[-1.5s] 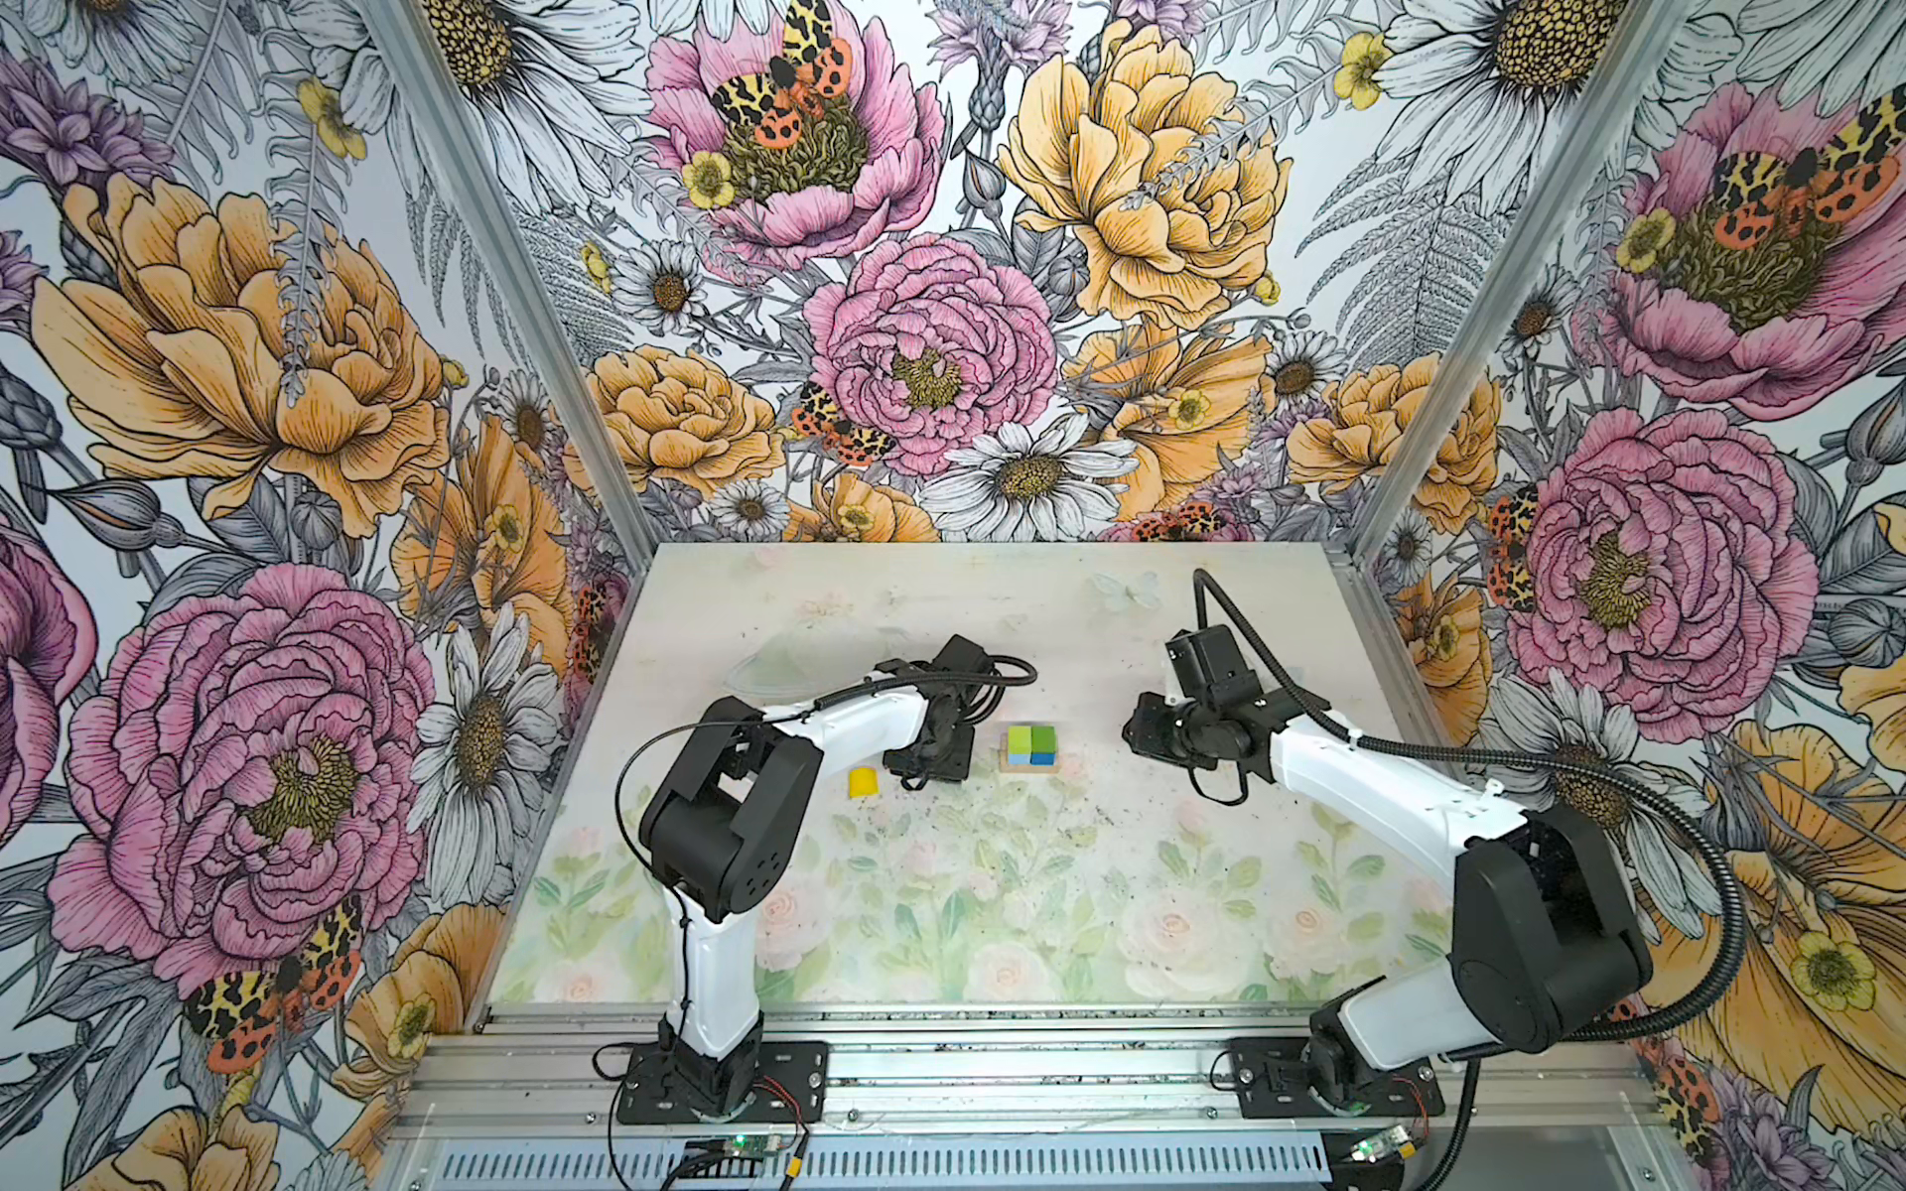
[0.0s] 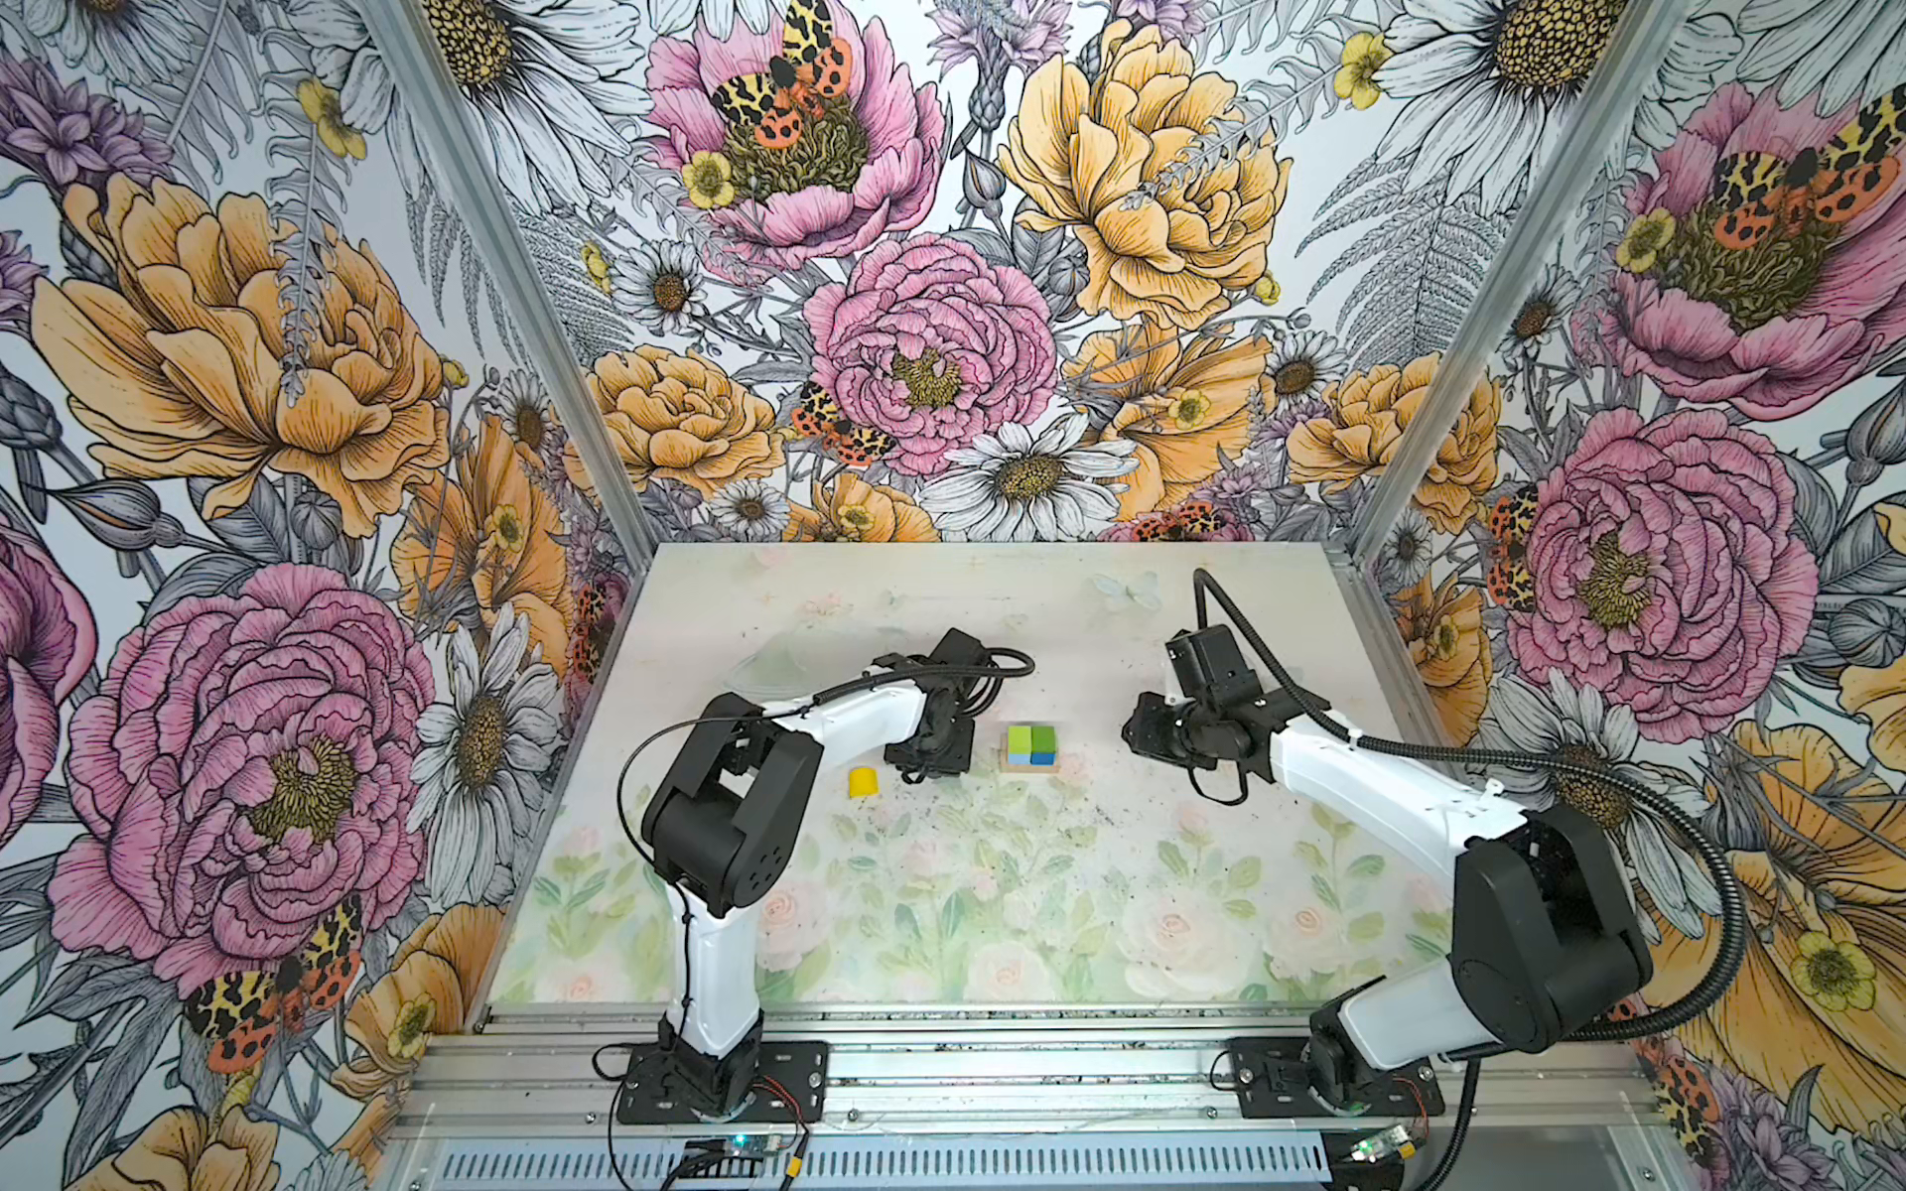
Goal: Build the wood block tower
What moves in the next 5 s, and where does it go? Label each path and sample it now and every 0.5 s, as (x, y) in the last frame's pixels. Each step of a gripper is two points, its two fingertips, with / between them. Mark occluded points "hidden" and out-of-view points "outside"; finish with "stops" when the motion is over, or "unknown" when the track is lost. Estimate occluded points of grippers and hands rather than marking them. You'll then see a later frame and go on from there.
robot's left gripper: (923, 761)/(947, 764) (925, 762)/(949, 764) (925, 766)/(948, 768) (927, 756)/(947, 758) (1005, 683)/(1026, 690) (1028, 720)/(1048, 729) stops

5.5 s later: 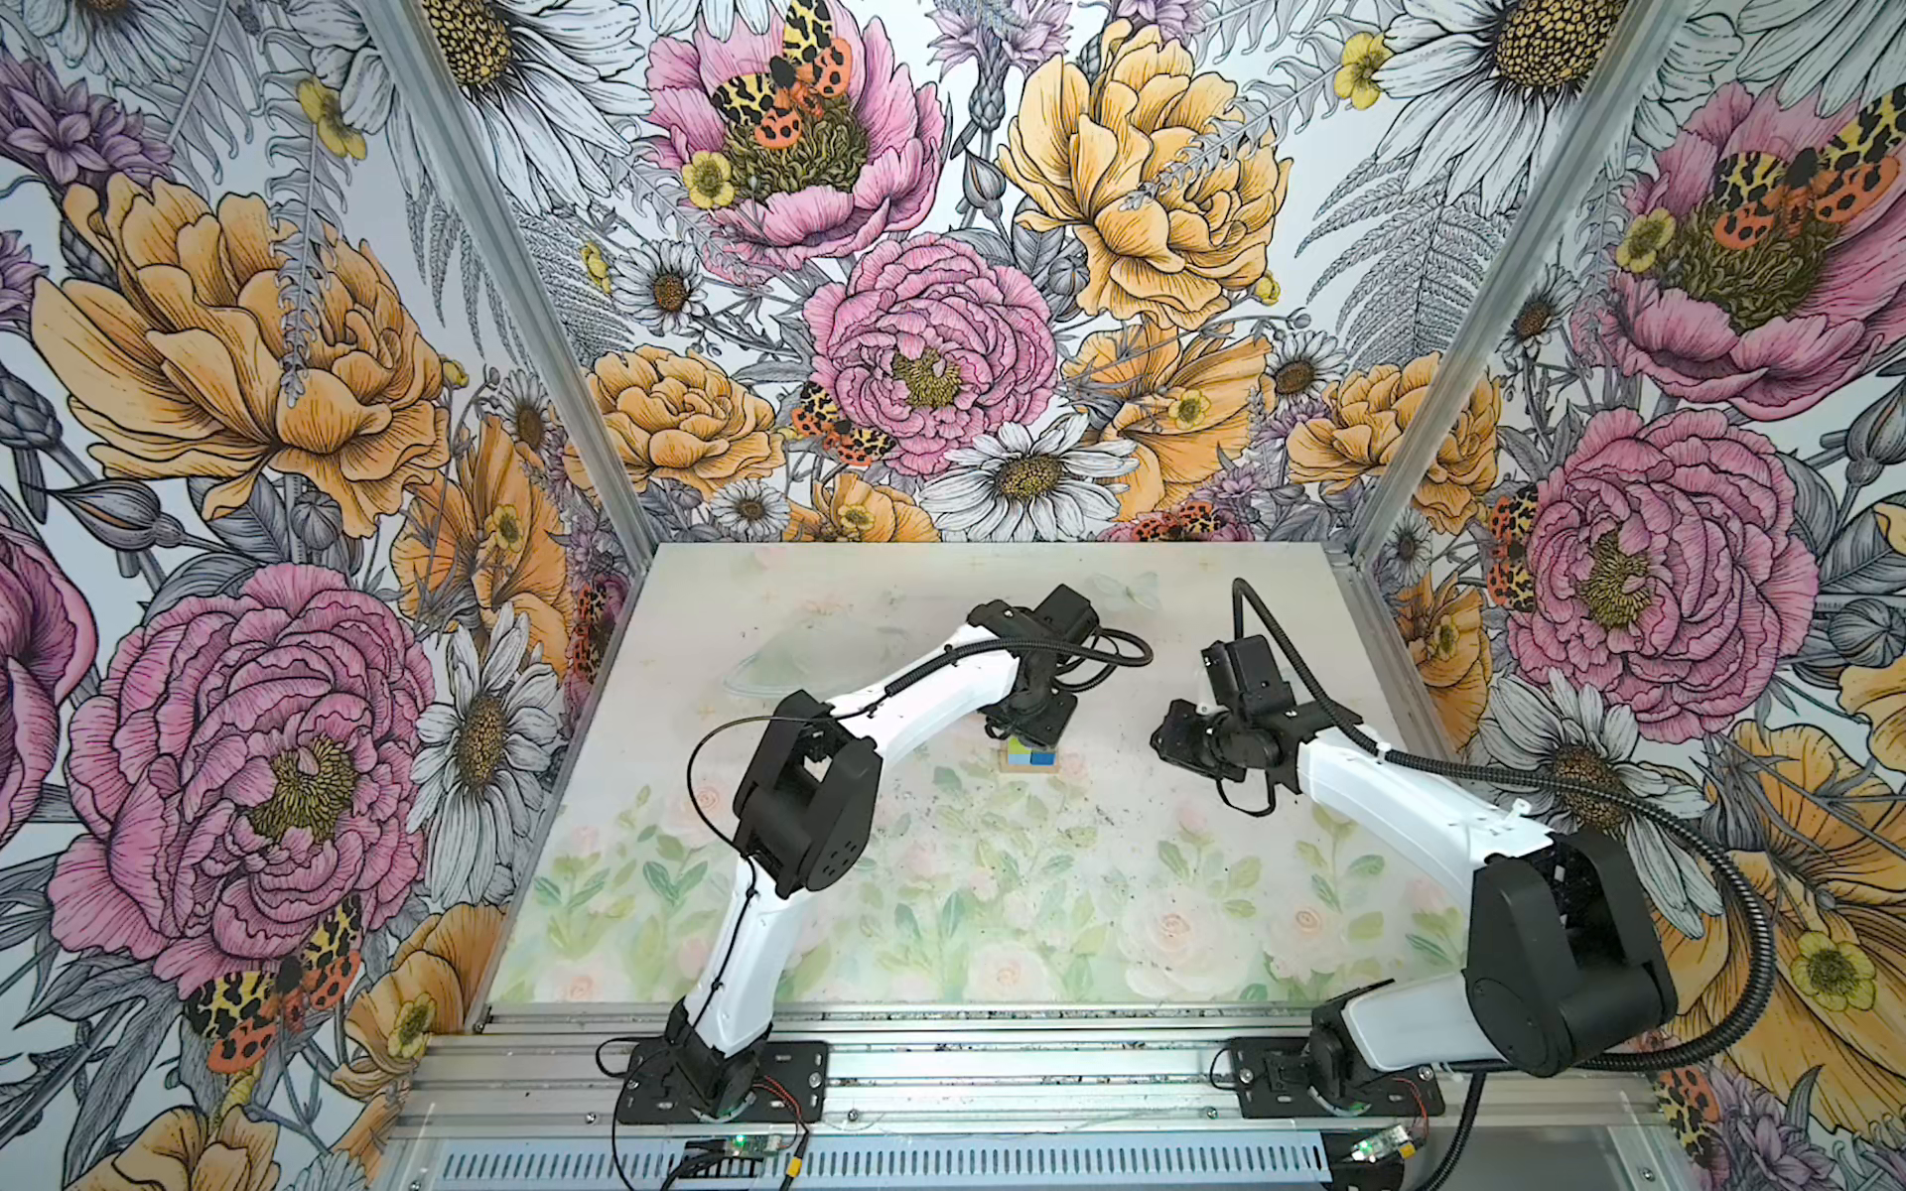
robot's left gripper: (1020, 725)/(1044, 737) (1021, 726)/(1044, 737) (1023, 723)/(1044, 733) (1021, 722)/(1046, 734) (1019, 718)/(1046, 732) (969, 667)/(1001, 680) (848, 718)/(885, 744) (849, 723)/(883, 757) (856, 750)/(885, 779) (861, 772)/(889, 797) (858, 769)/(885, 794)

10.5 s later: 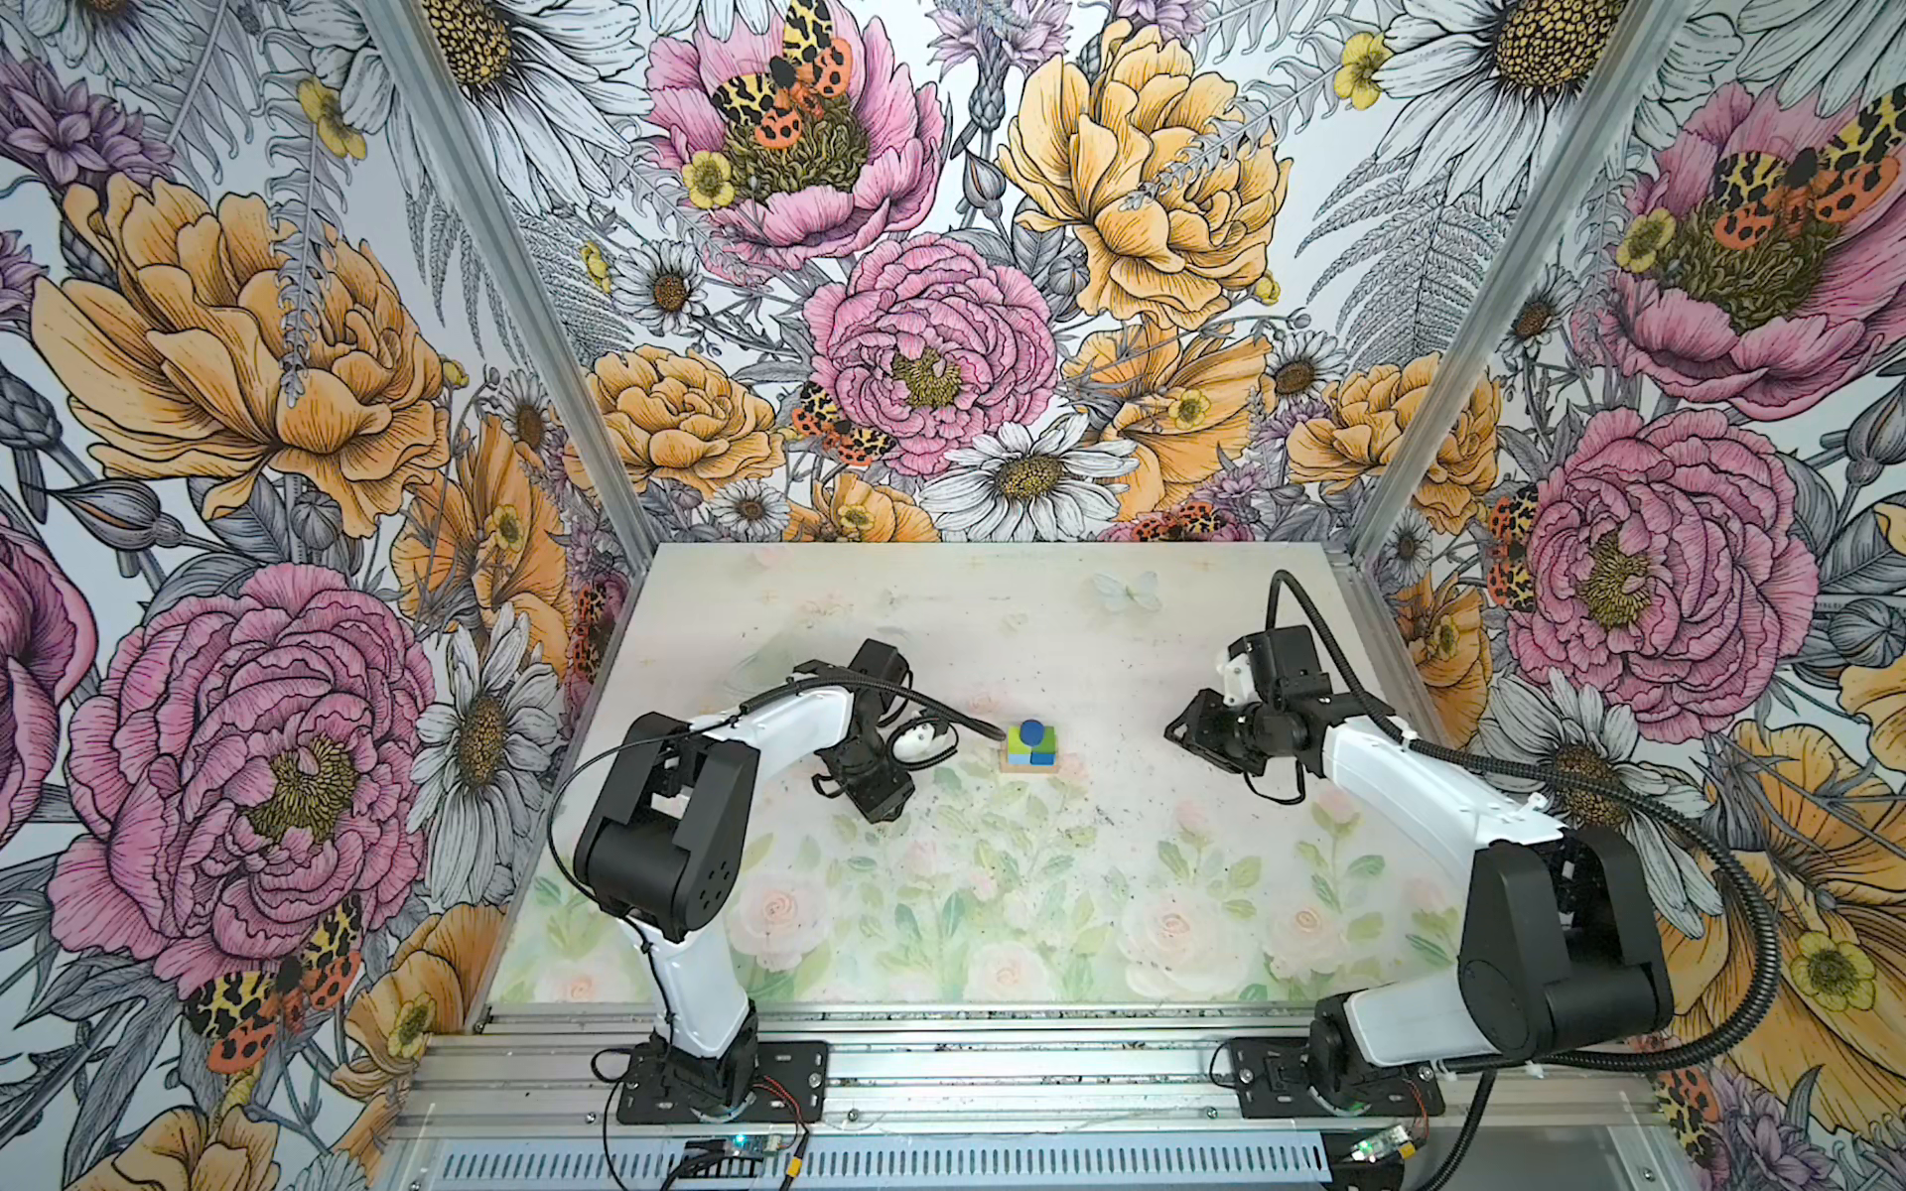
robot's left gripper: (873, 792)/(894, 818) (879, 798)/(891, 812) (892, 773)/(904, 788) (948, 714)/(959, 731) (993, 717)/(1004, 734) (1034, 696)/(1043, 714) (1028, 711)/(1034, 729) stops

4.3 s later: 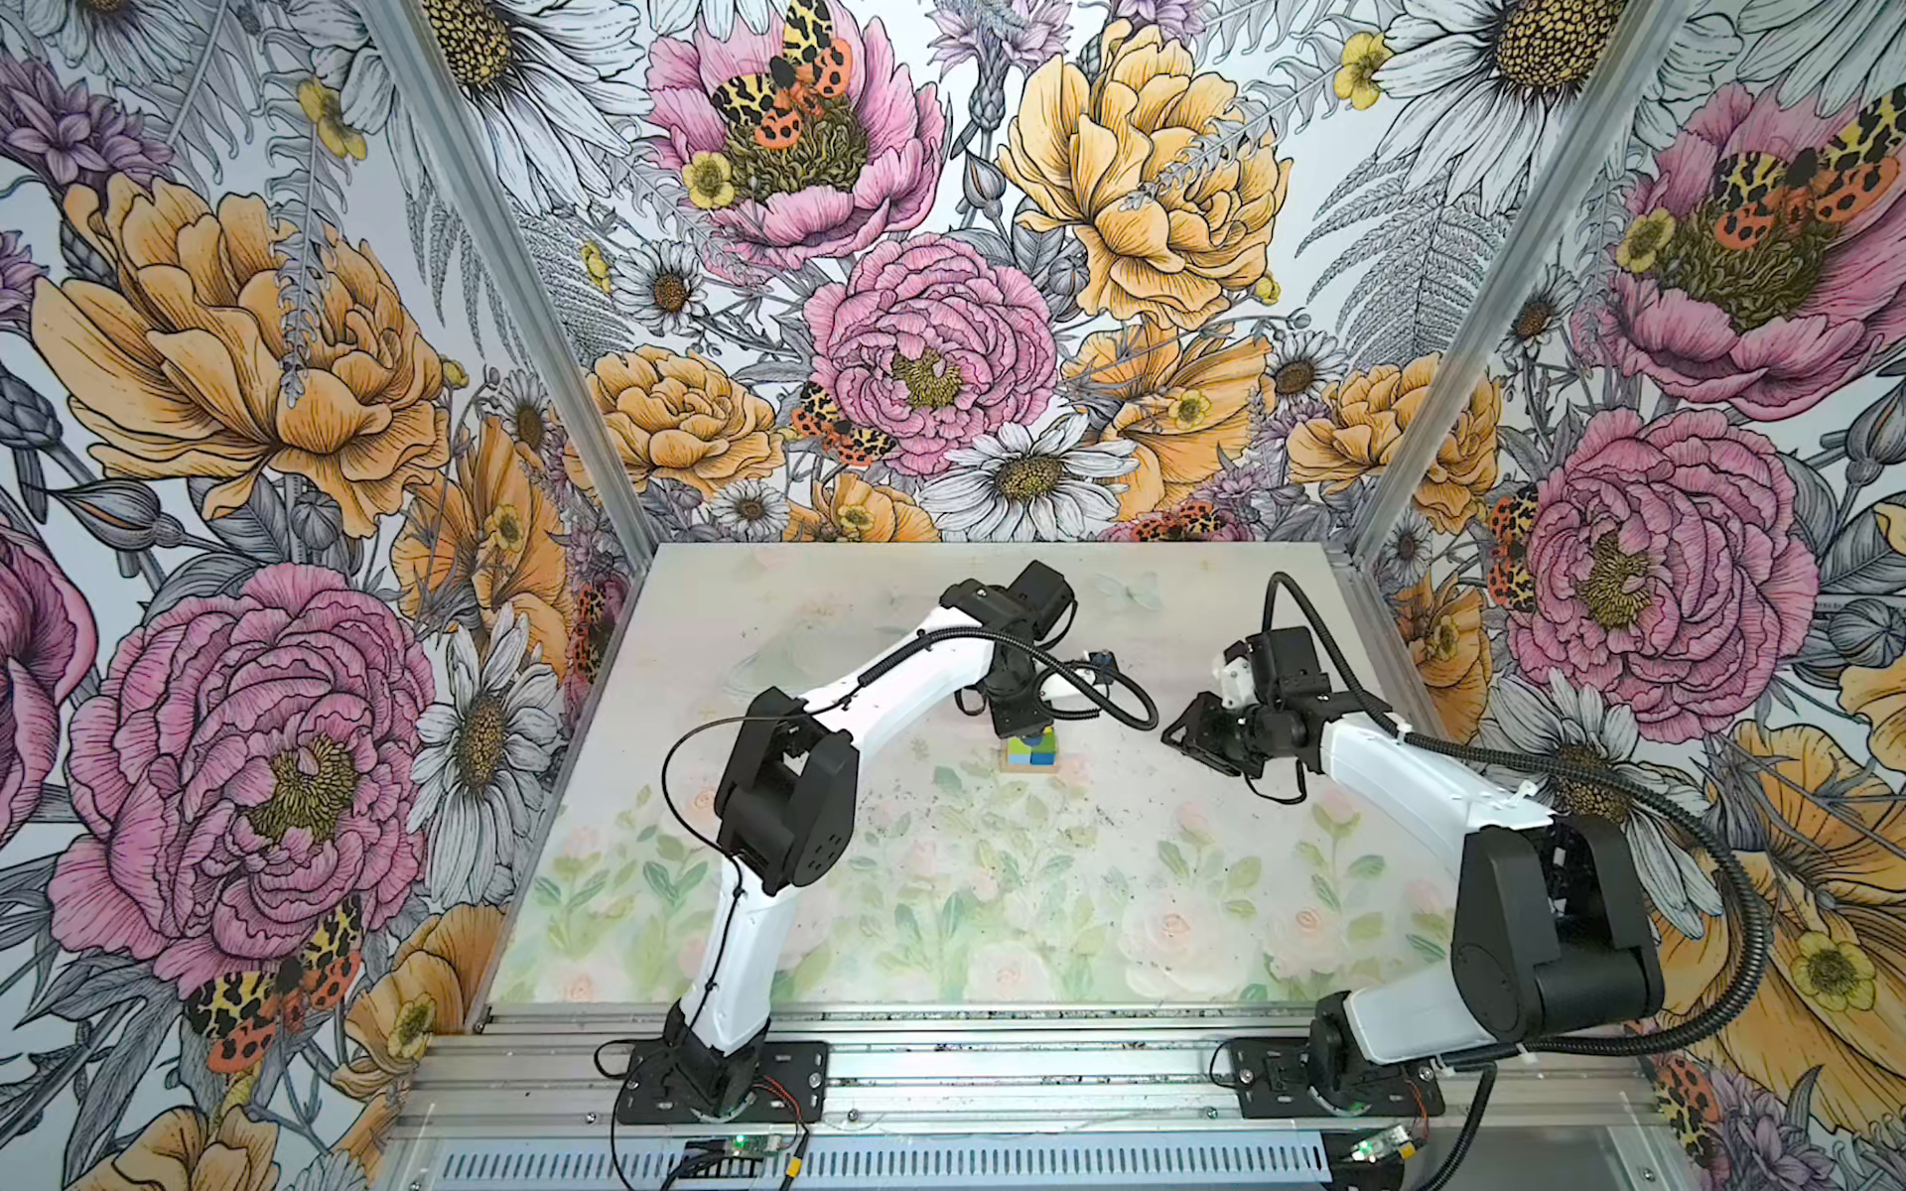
robot's left gripper: (1031, 714)/(1035, 732) (1030, 711)/(1035, 730) (1031, 710)/(1036, 729) (1031, 710)/(1036, 730) (1030, 712)/(1036, 736) (1027, 707)/(1037, 742) (1028, 698)/(1038, 736) (1016, 596)/(1038, 637) (881, 551)/(936, 565) (970, 695)/(993, 697) (1012, 784)/(1017, 785)
robot's right gripper: (1165, 737)/(1184, 747) (1165, 737)/(1184, 747) (1165, 738)/(1184, 748) (1165, 738)/(1184, 748) (1165, 738)/(1184, 748) (1165, 738)/(1184, 748) (1165, 738)/(1184, 748) (1162, 727)/(1186, 739) (1153, 654)/(1171, 664) (1084, 638)/(1095, 642) (1056, 657)/(1060, 658)

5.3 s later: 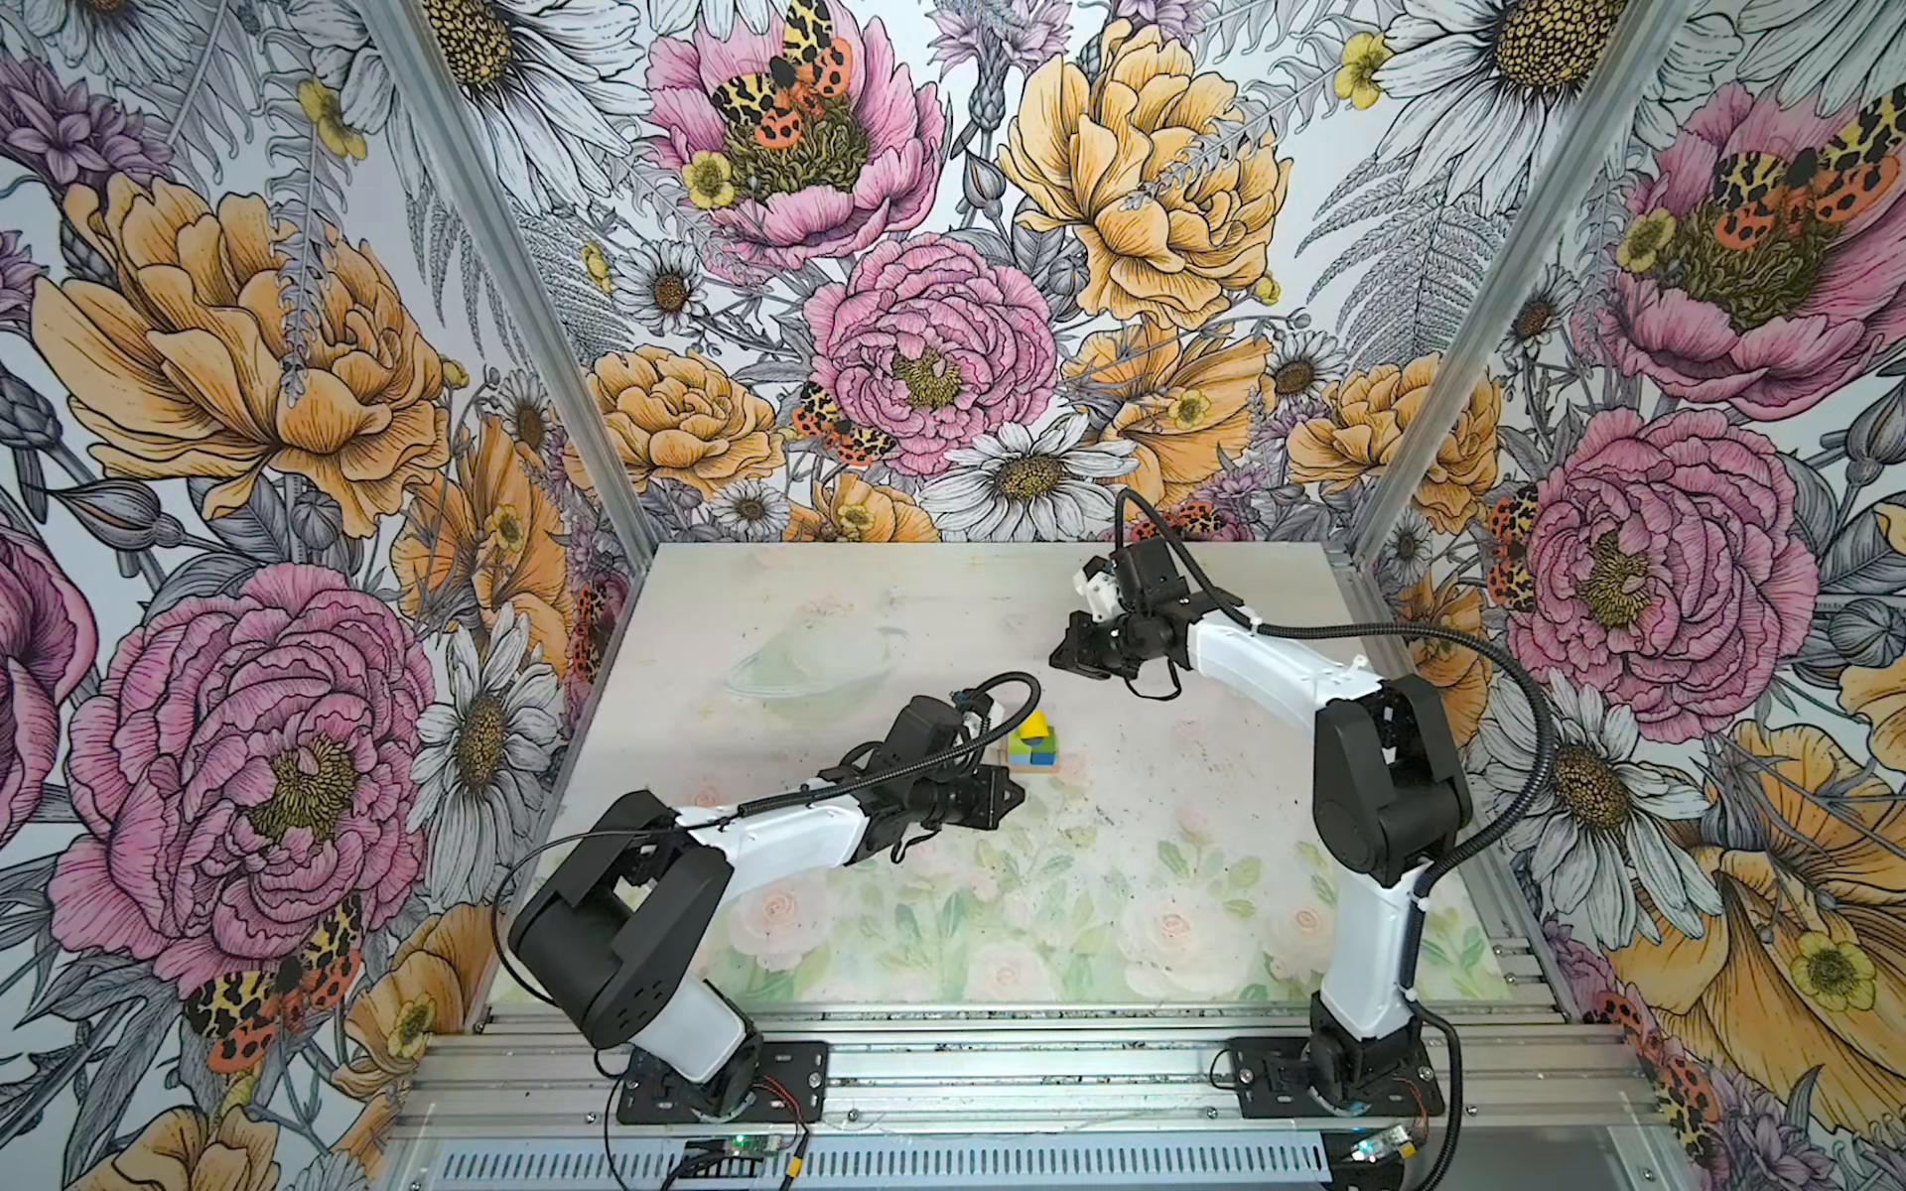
robot's left gripper: (1022, 797)/(1023, 797) (1038, 770)/(1038, 771) (1035, 758)/(1035, 758) (1026, 753)/(1026, 753) (1023, 751)/(1023, 751) (1021, 751)/(1021, 751) (1022, 745)/(1023, 745) (1019, 742)/(1020, 742) (1020, 742)/(1020, 742) (1025, 748)/(1025, 748) (993, 727)/(993, 727)
robot's right gripper: (1050, 661)/(1052, 662) (1044, 680)/(1045, 680) (1039, 683)/(1040, 683) (1035, 688)/(1036, 688) stops

